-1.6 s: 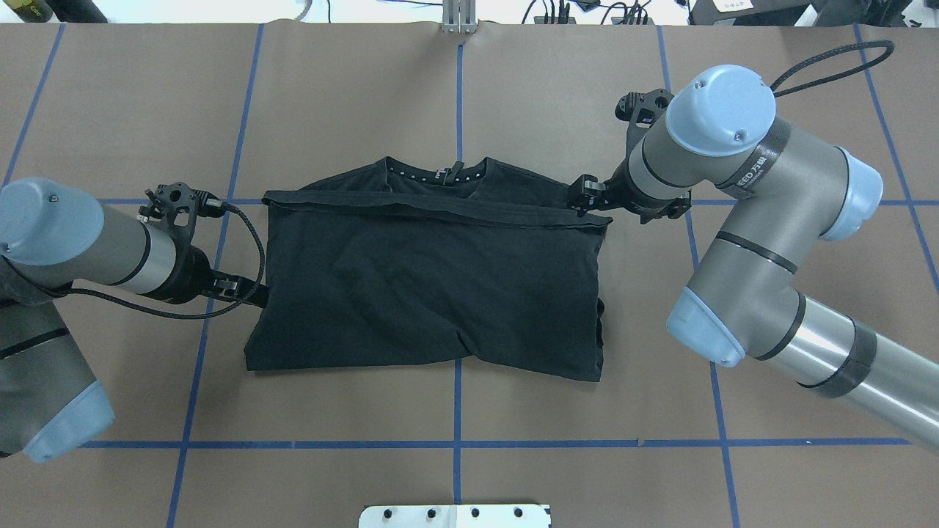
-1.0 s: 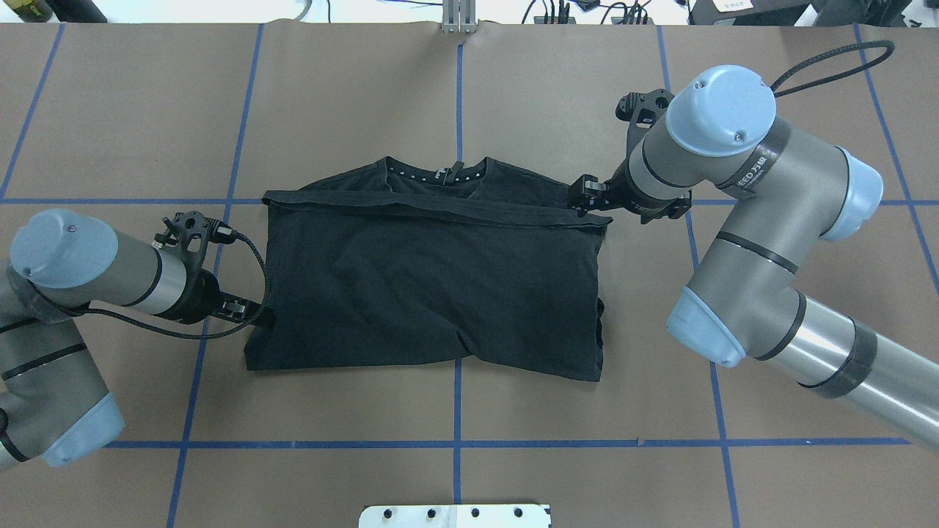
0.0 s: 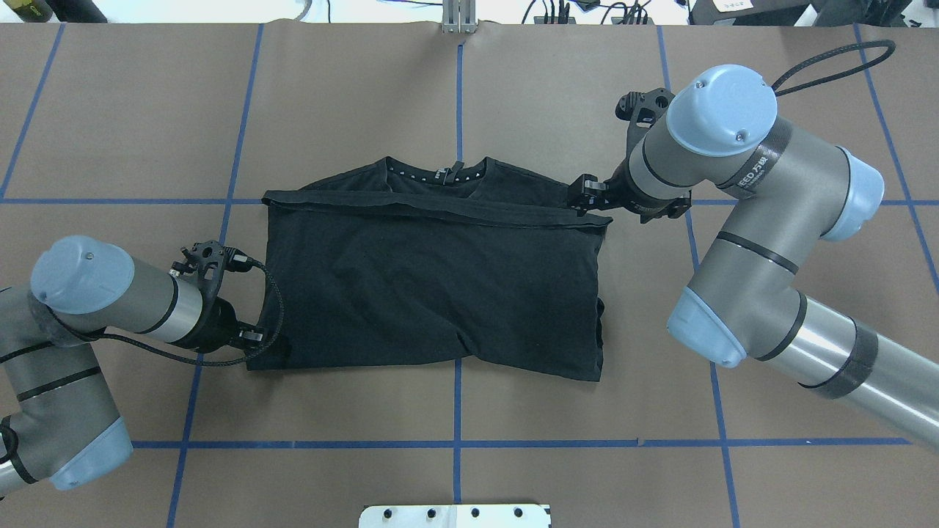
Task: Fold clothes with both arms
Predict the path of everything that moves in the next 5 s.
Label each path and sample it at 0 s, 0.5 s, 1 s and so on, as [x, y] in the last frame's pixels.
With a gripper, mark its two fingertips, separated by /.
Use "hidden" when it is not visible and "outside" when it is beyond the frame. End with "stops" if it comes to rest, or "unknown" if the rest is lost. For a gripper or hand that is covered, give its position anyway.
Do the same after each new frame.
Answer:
black T-shirt: [436, 273] [433, 274] [429, 273] [404, 257] [380, 230] [352, 202] stops
robot's left gripper: [252, 344]/[289, 353] [258, 348]/[280, 353] [252, 344]/[253, 344] [212, 258]/[213, 258] [225, 154]/[226, 155] [207, 92]/[213, 94] [153, 52]/[193, 70] [126, 61]/[173, 82] [125, 68]/[172, 88] stops
robot's right gripper: [581, 211]/[639, 217] [581, 211]/[638, 217] [580, 211]/[637, 217] [579, 211]/[637, 217] [579, 211]/[637, 217] [580, 211]/[638, 217] [563, 217]/[620, 223] [490, 207]/[544, 220] [452, 212]/[499, 226] [451, 230]/[493, 241] [454, 242]/[493, 252]

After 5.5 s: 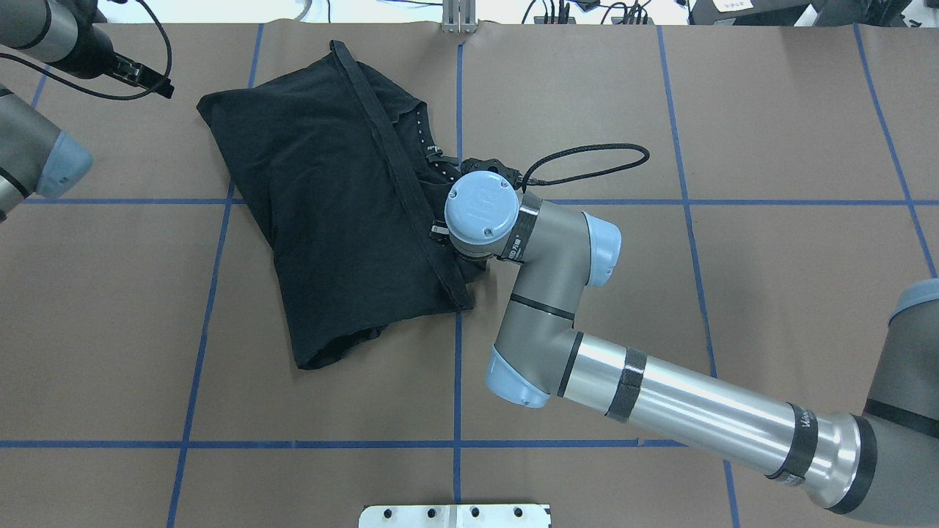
black T-shirt: [352, 202] [357, 204] [387, 217] [414, 239] [413, 264] [417, 279] stops
robot's right gripper: [460, 246]/[486, 252] [470, 248]/[472, 249] [517, 248]/[519, 249] [532, 287]/[534, 287] [510, 349]/[513, 350] [517, 365]/[520, 366] [499, 305]/[543, 312] [450, 261]/[504, 264] [471, 270]/[523, 265] stops

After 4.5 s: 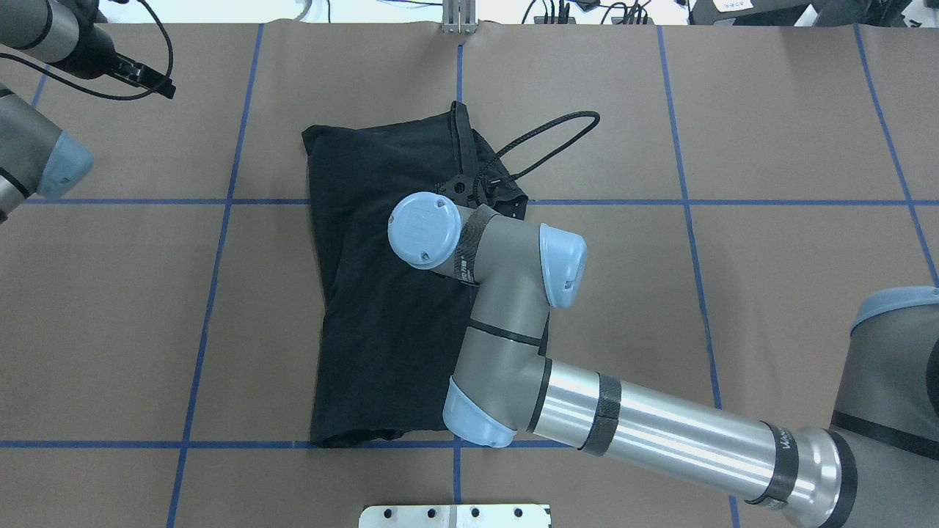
robot's right gripper: [472, 271]/[523, 264] [470, 270]/[521, 264] [471, 271]/[522, 264] [486, 271]/[536, 261] [527, 277]/[578, 265] [527, 279]/[580, 266] [480, 313]/[536, 299] [474, 386]/[523, 368] [489, 404]/[511, 393] [491, 409]/[511, 399] [500, 405]/[501, 404]

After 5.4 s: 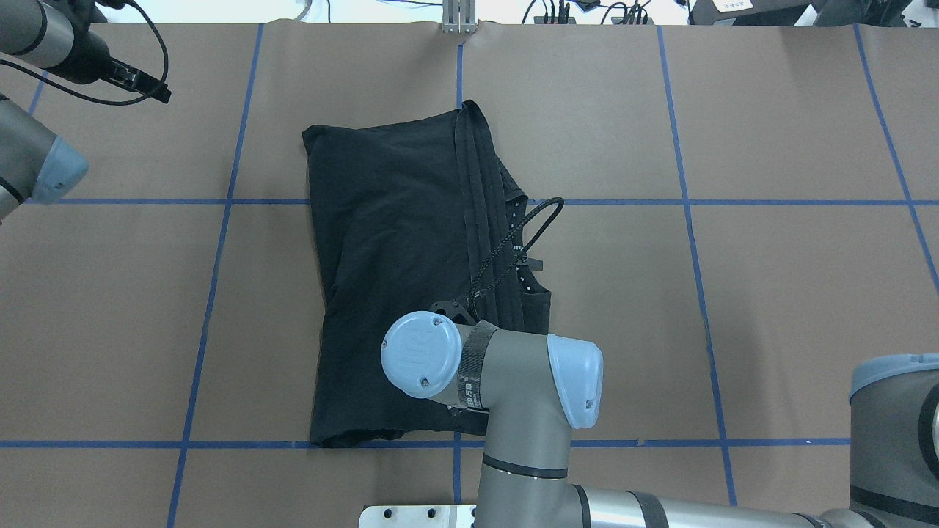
black T-shirt: [420, 279] [425, 284] [435, 298] stops
robot's right gripper: [503, 396]/[503, 396] [537, 404]/[538, 404] [545, 430]/[550, 428] [519, 380]/[561, 367] [473, 333]/[528, 318] [496, 337]/[549, 320] [503, 351]/[555, 332] [510, 359]/[561, 340] [530, 352]/[580, 331] [572, 338]/[623, 316] [526, 306]/[578, 284]

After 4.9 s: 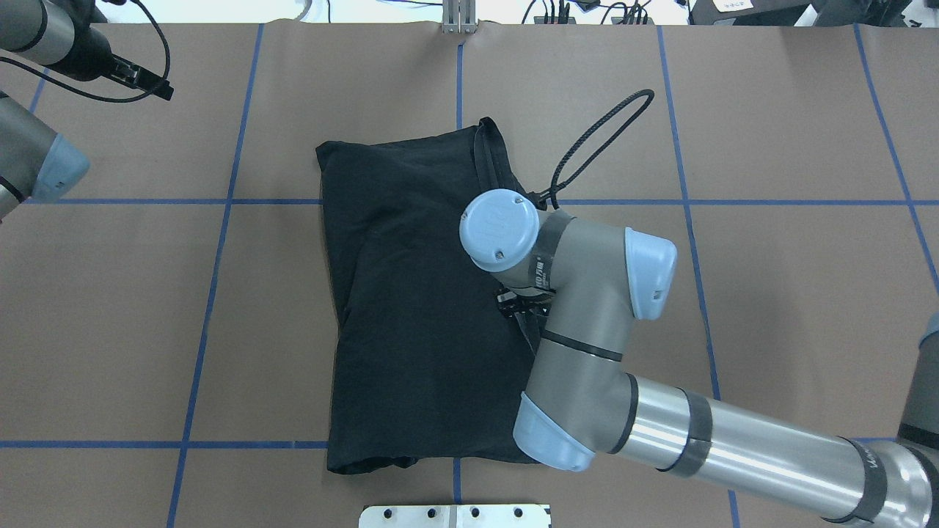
robot's left gripper: [124, 75]/[171, 95] [124, 75]/[171, 95] [123, 75]/[171, 95] [124, 75]/[171, 95] [124, 75]/[171, 95] [124, 74]/[171, 94] [120, 101]/[170, 112] [177, 221]/[226, 219] [260, 349]/[310, 334] [297, 422]/[345, 396] [309, 434]/[351, 406]
robot's right gripper: [534, 310]/[586, 288] [494, 292]/[544, 273] [502, 295]/[551, 276] [512, 292]/[561, 271] [553, 274]/[601, 251] [564, 257]/[613, 233] [554, 256]/[609, 239] [551, 294]/[611, 285] [551, 316]/[611, 311] stops

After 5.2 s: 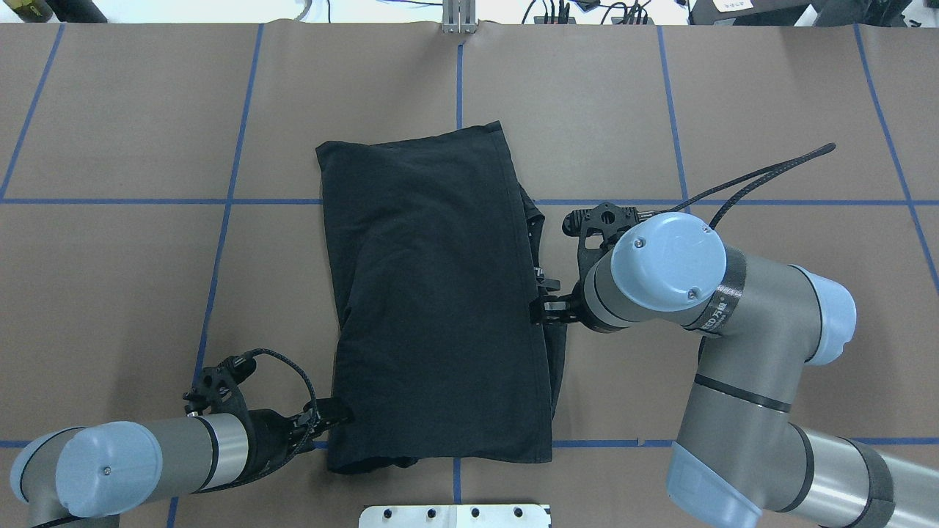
robot's left gripper: [313, 441]/[352, 415] [326, 460]/[358, 438] [336, 462]/[361, 445] [349, 454]/[351, 453] stops
robot's right gripper: [548, 318]/[609, 313] [548, 318]/[609, 314] [549, 318]/[609, 314] [549, 319]/[609, 314] [541, 334]/[602, 333] [518, 363]/[575, 368] [522, 373]/[573, 378] [526, 376]/[569, 380] [529, 380]/[565, 382] stops

